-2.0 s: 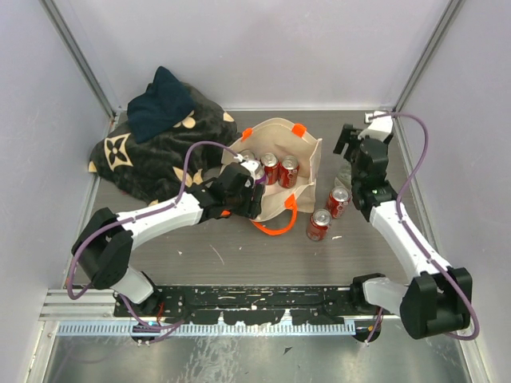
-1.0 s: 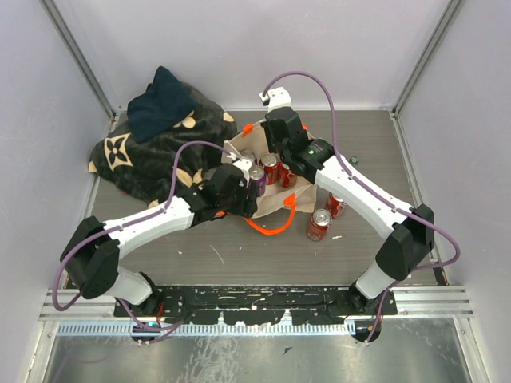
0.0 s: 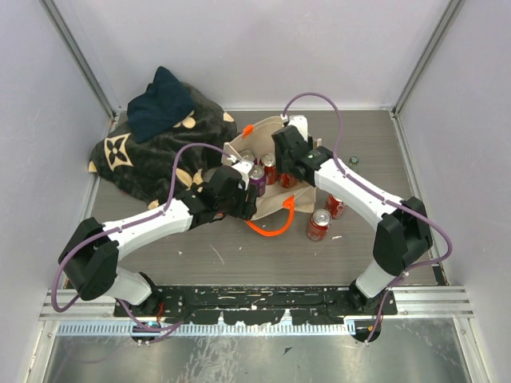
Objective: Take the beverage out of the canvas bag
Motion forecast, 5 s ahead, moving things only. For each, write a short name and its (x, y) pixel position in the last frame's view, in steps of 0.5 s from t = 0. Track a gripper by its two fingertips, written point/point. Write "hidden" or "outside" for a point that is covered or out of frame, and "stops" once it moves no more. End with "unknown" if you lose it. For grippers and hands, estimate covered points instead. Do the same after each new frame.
red cola can: (288, 172) (288, 172) (288, 171) (288, 170) (290, 157) hidden hidden hidden hidden hidden (294, 239)
robot's left gripper: (239, 203)/(256, 210) (240, 202)/(256, 209) (241, 202)/(257, 209) (242, 202)/(258, 209) (242, 202)/(258, 209) (242, 203)/(258, 210) (238, 200)/(254, 208) (233, 200)/(250, 208) (227, 200)/(247, 208) (223, 203)/(244, 211) (224, 204)/(244, 211)
robot's right gripper: (285, 165)/(303, 164) (281, 167)/(304, 165) (281, 170)/(302, 166) (281, 168)/(300, 164) (282, 158)/(303, 153) (265, 164)/(290, 154) (269, 234)/(291, 220) (292, 243)/(315, 237) (298, 243)/(320, 241) (283, 238)/(309, 234) (278, 205)/(310, 200)

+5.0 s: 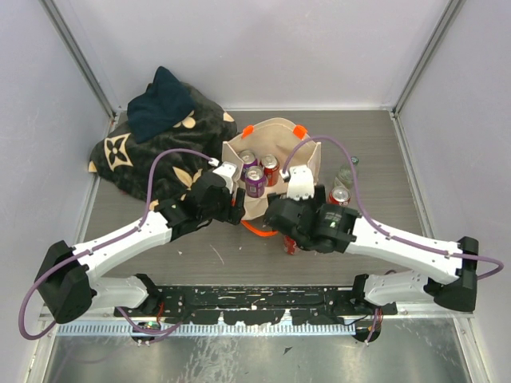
red cola can: (270, 170) (270, 170) (270, 170) (270, 170) (270, 170) (270, 170) (271, 170) (272, 171) (278, 172) (279, 156) hidden
robot's right gripper: (279, 213)/(310, 207) (281, 163)/(303, 160) (264, 159)/(287, 155) (259, 156)/(281, 153) (260, 161)/(281, 159) (260, 160)/(278, 159) (262, 162)/(282, 162) (265, 165)/(283, 165) (267, 165)/(286, 164) (270, 148)/(290, 146) (261, 151)/(285, 144)

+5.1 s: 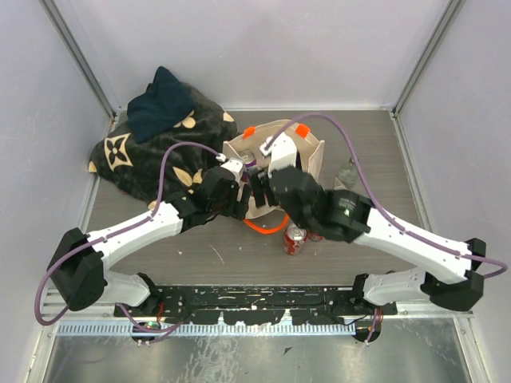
robot's left gripper: (224, 199)/(247, 207) (215, 190)/(237, 196) (215, 190)/(238, 196) (215, 190)/(238, 196) (215, 191)/(238, 197) (216, 193)/(236, 197) (216, 193)/(236, 197) (217, 195)/(238, 199) (220, 193)/(241, 198) (221, 189)/(242, 194) (223, 182)/(245, 186)
robot's right gripper: (254, 181)/(279, 171) (248, 240)/(268, 226) (253, 244)/(272, 233) (243, 237)/(268, 223) (259, 165)/(285, 160) (251, 173)/(277, 164) (245, 181)/(269, 172) (247, 181)/(265, 173) (265, 147)/(288, 140) (338, 169)/(365, 173) (343, 215)/(367, 222)

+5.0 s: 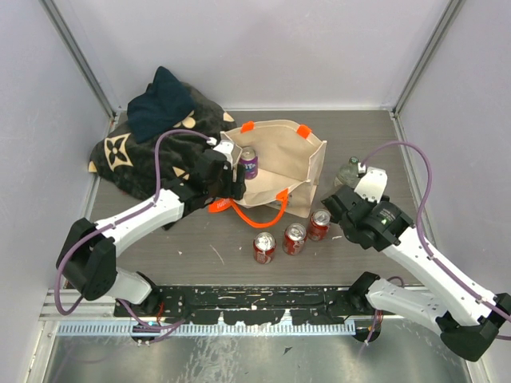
canvas bag with orange handles: (275, 166) (275, 165) (275, 165) (275, 166) (275, 166) (274, 166) (271, 164) (271, 164) (271, 165) (272, 161) (272, 152)
purple soda can: (248, 163) (248, 163) (248, 163) (248, 163) (248, 163) (248, 163) (248, 163) (248, 163) (248, 164) (267, 150) hidden
robot's left gripper: (223, 183)/(244, 187) (224, 183)/(245, 187) (223, 184)/(244, 188) (222, 186)/(244, 189) (220, 189)/(242, 191) (220, 189)/(242, 190) (220, 189)/(242, 190) (221, 190)/(243, 190) (221, 189)/(244, 190) (225, 185)/(247, 185) (224, 160)/(244, 157)
robot's right gripper: (343, 212)/(367, 218) (336, 230)/(359, 237) (329, 227)/(356, 237) (339, 190)/(360, 198) (270, 146)/(297, 143) (247, 161)/(272, 154) (236, 156)/(259, 150) (235, 156)/(254, 151) (238, 163)/(255, 158) (252, 158)/(271, 151) (282, 142)/(306, 136)

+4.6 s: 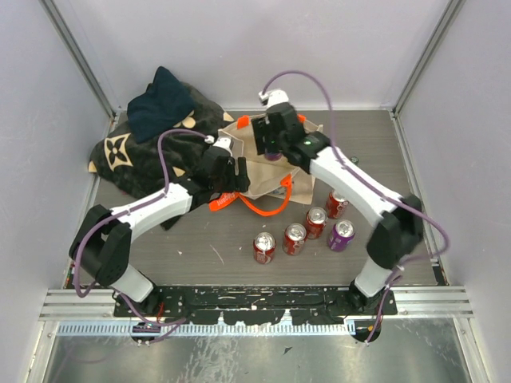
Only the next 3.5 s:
canvas bag with orange handles: (272, 160) (271, 149) stops
purple soda can: (272, 146) hidden hidden (265, 212) stops
robot's left gripper: (226, 180)/(248, 180) (223, 155)/(244, 151) (223, 155)/(246, 151) (205, 155)/(230, 153) (179, 180)/(205, 177) (166, 190)/(194, 187) (162, 189)/(191, 186) (146, 188)/(177, 184)
robot's right gripper: (259, 142)/(280, 136) (273, 169)/(295, 160) (257, 207)/(277, 197) (254, 213)/(273, 204) (253, 214)/(278, 205) (263, 191)/(292, 183) (371, 140)/(402, 152) (412, 157)/(435, 180)

